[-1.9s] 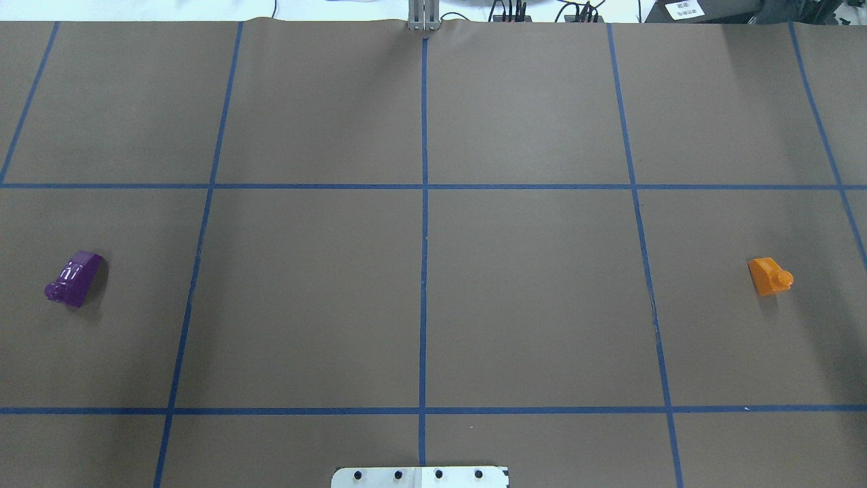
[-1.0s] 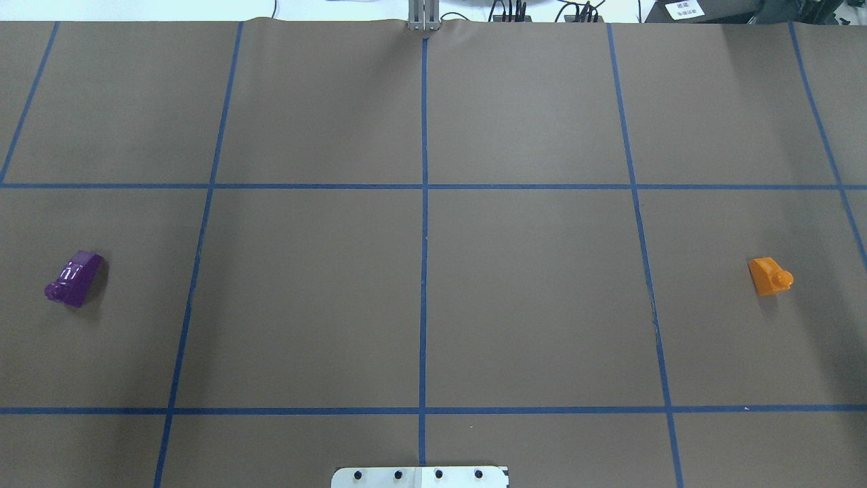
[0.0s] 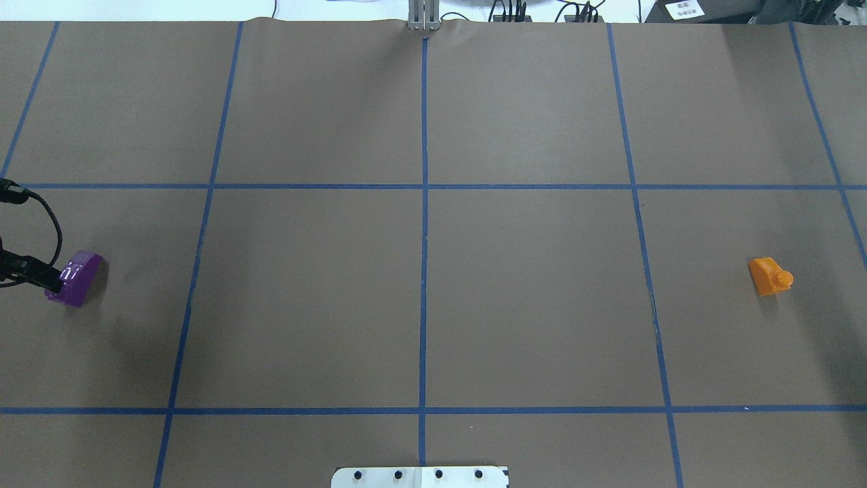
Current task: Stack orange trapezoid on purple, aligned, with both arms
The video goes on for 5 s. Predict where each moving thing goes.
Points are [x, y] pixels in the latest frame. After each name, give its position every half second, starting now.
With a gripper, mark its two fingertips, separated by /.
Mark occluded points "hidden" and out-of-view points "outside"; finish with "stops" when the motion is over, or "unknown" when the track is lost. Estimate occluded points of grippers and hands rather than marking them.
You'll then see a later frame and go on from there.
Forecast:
purple trapezoid block: [76, 278] [77, 279] [77, 282] [124, 275] [213, 259] [350, 244] [435, 236] [429, 235] [424, 237] stops
robot's left gripper: [8, 277]/[57, 288] [27, 279]/[75, 290] [43, 284]/[78, 293] [87, 293]/[104, 294] [231, 265]/[250, 262] [399, 252]/[417, 248] [428, 246]/[446, 243] [418, 245]/[437, 244] stops

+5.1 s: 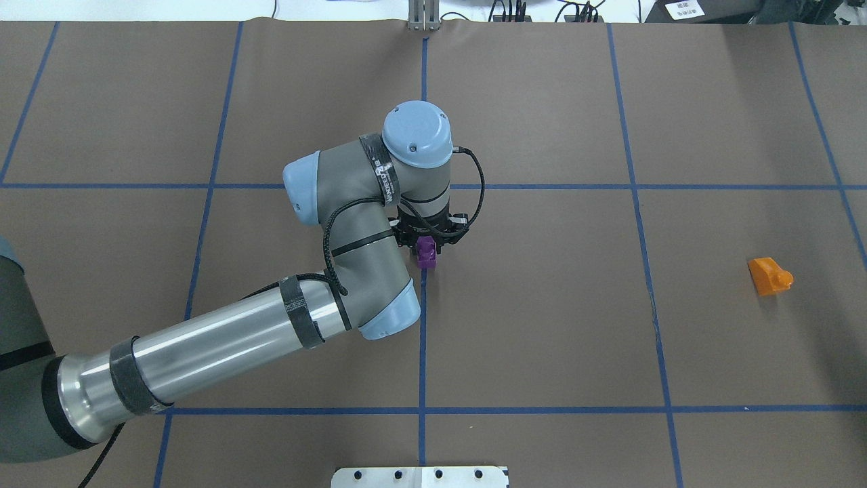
orange trapezoid block: [769, 277] [769, 277] [769, 277] [769, 277] [769, 277] [769, 276] [766, 265] [763, 253] [698, 231] [558, 233] [450, 241]
robot's left gripper: [415, 251]/[437, 250] [405, 243]/[452, 242] [396, 219]/[449, 215] [387, 223]/[440, 219] [387, 225]/[441, 220] [388, 224]/[441, 220] [385, 226]/[439, 221] [382, 225]/[436, 220] [305, 239]/[358, 242] [197, 254]/[250, 262] [170, 253]/[224, 260]
robot's right gripper: outside outside outside [806, 262]/[849, 252] [755, 263]/[800, 259] [751, 275]/[797, 270] [745, 284]/[780, 279] [752, 273]/[769, 270] [689, 236]/[707, 236] [542, 237]/[561, 238] [426, 249]/[447, 250]

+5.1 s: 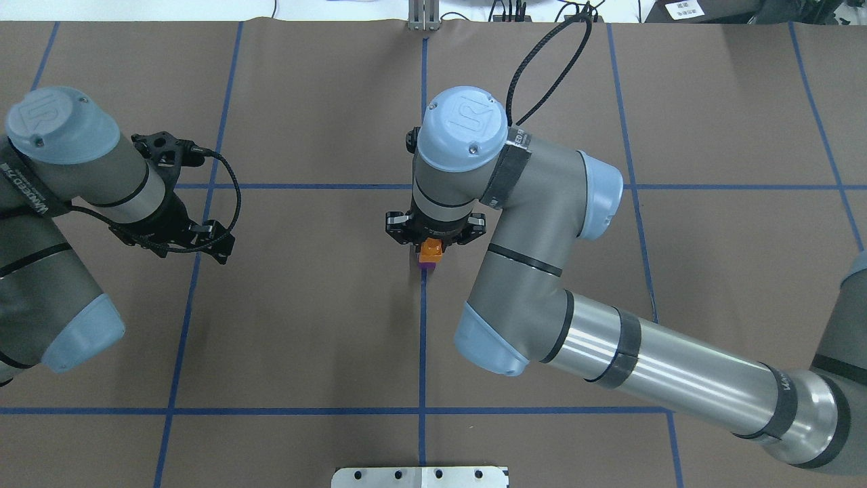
robot's left gripper: [169, 253]/[224, 259] [169, 253]/[224, 259] [171, 252]/[225, 258] [171, 253]/[225, 259] [171, 253]/[225, 259] [171, 253]/[226, 259] [171, 252]/[226, 258] [171, 253]/[226, 258] [172, 252]/[226, 258] [167, 251]/[222, 256] [100, 230]/[156, 238]
robot's right gripper: [418, 247]/[439, 247] [414, 241]/[434, 241] [417, 242]/[437, 241] [411, 246]/[430, 244] [411, 243]/[430, 241] [415, 245]/[434, 243] [416, 250]/[435, 248] [417, 254]/[436, 252] [407, 247]/[443, 243] [415, 233]/[471, 229] [541, 210]/[601, 208]

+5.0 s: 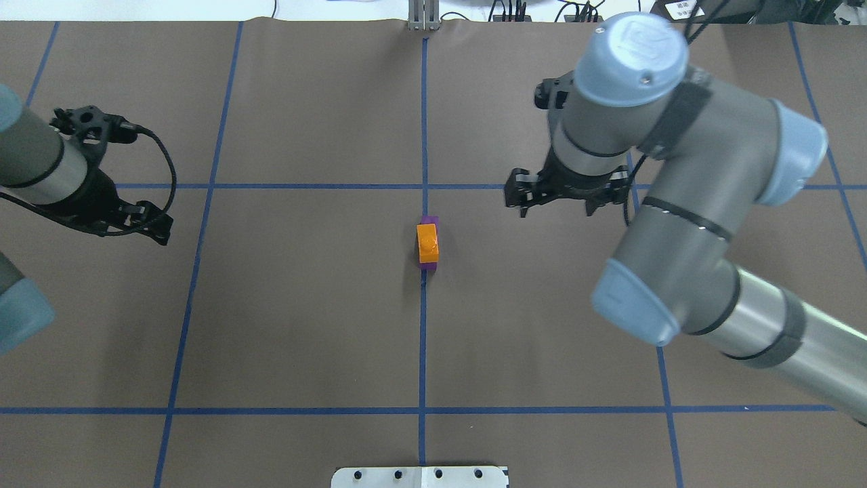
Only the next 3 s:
robot's left gripper: [109, 233]/[166, 241] outside/[18, 210] outside outside stops
robot's right gripper: [525, 212]/[585, 211] [736, 179]/[796, 171] outside outside stops

